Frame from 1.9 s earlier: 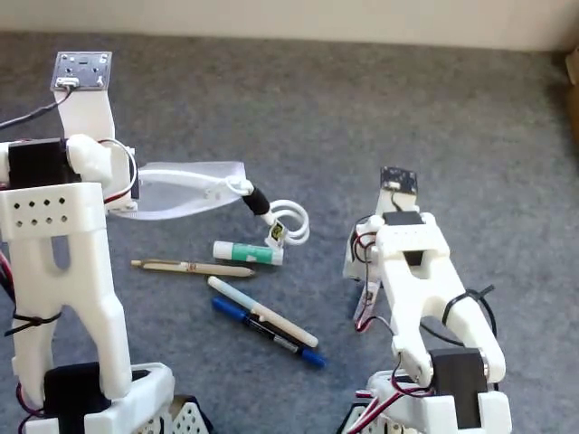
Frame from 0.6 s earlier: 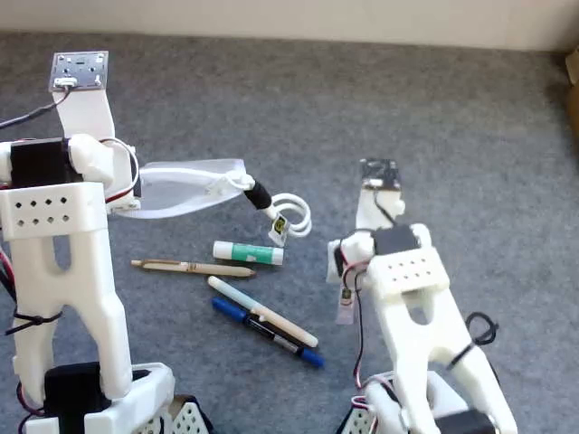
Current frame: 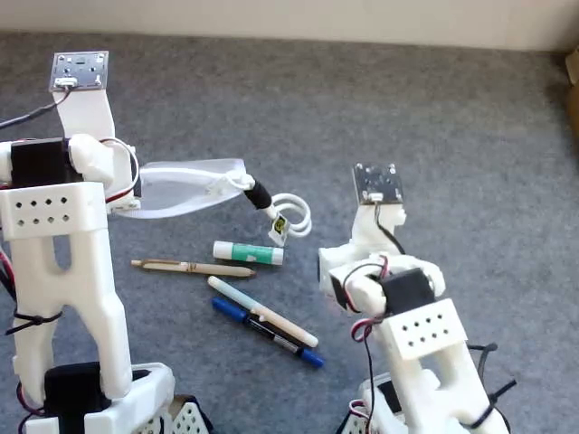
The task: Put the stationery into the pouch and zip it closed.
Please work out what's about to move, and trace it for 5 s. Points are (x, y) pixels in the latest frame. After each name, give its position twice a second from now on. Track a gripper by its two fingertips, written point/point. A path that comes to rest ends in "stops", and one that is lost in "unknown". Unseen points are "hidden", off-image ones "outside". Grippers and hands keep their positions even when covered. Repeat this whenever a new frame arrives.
small white rectangular eraser: (335, 288) (312, 264) (263, 230) (233, 202) (220, 196) (195, 200) (182, 189) (177, 189) (172, 193) (164, 188) hidden
right gripper: (327, 270)/(346, 268) (301, 242)/(321, 235) (256, 211)/(278, 201) (229, 190)/(251, 177) (215, 188)/(236, 173) (191, 198)/(210, 180) (171, 189)/(189, 171) (163, 189)/(180, 173) (160, 200)/(177, 180) (160, 212)/(175, 190) (156, 211)/(167, 196)

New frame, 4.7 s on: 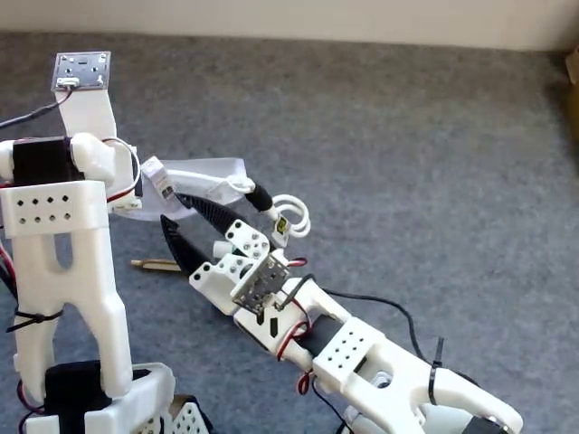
translucent mesh zipper pouch: (182, 188) (181, 187) (183, 184) (184, 184) (184, 184) (182, 181) (181, 177) (168, 177) (152, 179) (145, 179) (137, 179)
blue and black marker: hidden hidden (268, 332) (268, 332) (268, 332) (268, 332) (268, 332) (268, 332) (263, 337) (251, 350) (240, 364)
left gripper: (125, 192)/(129, 184) (124, 191)/(129, 184) (128, 190)/(132, 183) (129, 190)/(133, 183) (128, 190)/(133, 183) (128, 187)/(132, 179) (127, 182)/(131, 175) (116, 187)/(119, 179) (102, 193)/(104, 185) (94, 195)/(96, 187) (86, 196)/(88, 188)
right gripper: (161, 215)/(175, 193) (153, 208)/(161, 197) (154, 200)/(160, 196) (181, 221)/(186, 216) (219, 273)/(224, 266) (230, 295)/(238, 286) (233, 308)/(244, 296) (235, 313)/(251, 296) (236, 310)/(254, 290) (235, 304)/(251, 289) (234, 299)/(249, 287)

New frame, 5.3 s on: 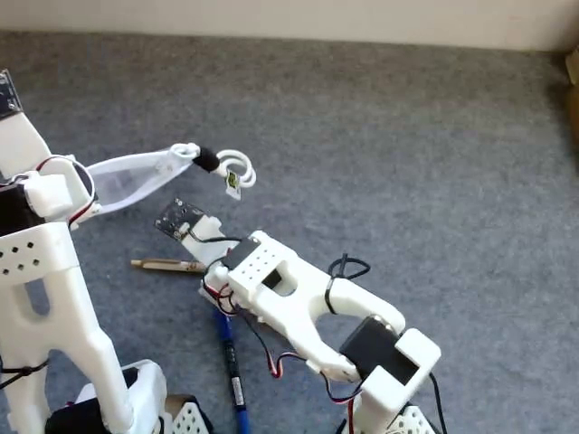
pale blue and cream pen: hidden hidden hidden hidden hidden (206, 244) (166, 234) (144, 219) (138, 196) (132, 172) (131, 165)
right gripper: (233, 296)/(247, 286) (235, 297)/(248, 287) (236, 298)/(250, 288) (230, 293)/(243, 282) (207, 268)/(222, 256) (178, 229)/(195, 215) (142, 226)/(161, 207) (124, 216)/(144, 195) (116, 187)/(135, 168) (108, 158)/(125, 142) (102, 154)/(119, 138)

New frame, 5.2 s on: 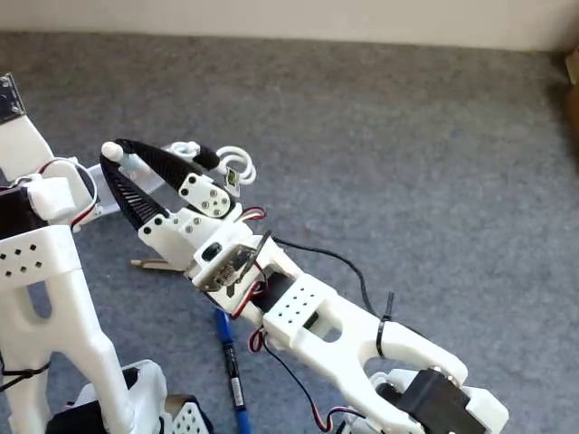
pale blue and cream pen: (132, 165) (123, 185) (119, 189) (118, 189) (113, 190) stops
right gripper: (100, 156)/(117, 140) (107, 156)/(133, 123) (107, 156)/(132, 123) (113, 171)/(139, 134) (161, 233)/(189, 197) (217, 288)/(251, 263) (213, 295)/(249, 276) (213, 308)/(247, 290) (214, 321)/(246, 305) (214, 332)/(242, 318) (214, 335)/(233, 324)

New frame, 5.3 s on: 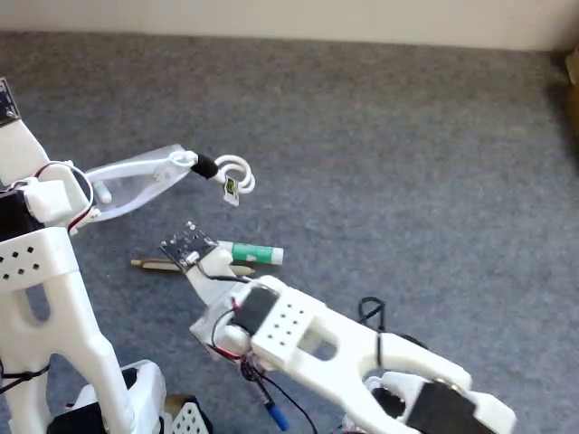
blue and black marker: (248, 373) (227, 343) (198, 303) (151, 230) (137, 207) (123, 184) (117, 168) (122, 162) (117, 175) (119, 174) hidden
right gripper: (214, 337)/(228, 327) (189, 297)/(206, 283) (161, 266)/(178, 248) (122, 213)/(141, 193) (112, 191)/(131, 171) (101, 169)/(122, 149) (94, 155)/(114, 136) (93, 153)/(109, 136) (81, 173)/(97, 156) (87, 171)/(103, 147) (88, 175)/(114, 131)

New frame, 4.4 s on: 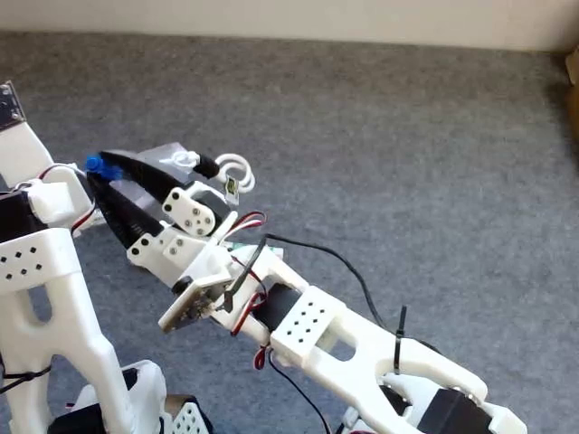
translucent mesh zipper pouch: (132, 182) (133, 184) (133, 183) (146, 179) (140, 180) (125, 180) (120, 182) (102, 183) stops
blue and black marker: (119, 174) hidden (124, 199) (143, 189) hidden hidden hidden hidden hidden hidden hidden
beige ballpoint pen: hidden hidden hidden (193, 268) (193, 268) (193, 268) (193, 268) (193, 267) (193, 266) (200, 277) (209, 286)
green and white glue stick: (248, 253) (248, 253) (248, 253) (248, 253) (248, 253) (248, 253) (248, 253) hidden hidden (259, 279) (263, 285)
left gripper: (82, 204)/(84, 196) (82, 204)/(84, 196) (82, 204)/(84, 196) (90, 190)/(92, 182) (83, 194)/(85, 186) (72, 205)/(73, 197) (69, 208)/(69, 200) (53, 214)/(53, 205) stops
right gripper: (87, 172)/(100, 152) (88, 169)/(114, 127) (91, 199)/(113, 151) (153, 252)/(176, 204) (191, 297)/(216, 255) (217, 305)/(243, 269) (228, 284)/(254, 250) (232, 278)/(255, 245) (237, 274)/(261, 242) (244, 282)/(264, 261) (253, 291)/(270, 275)

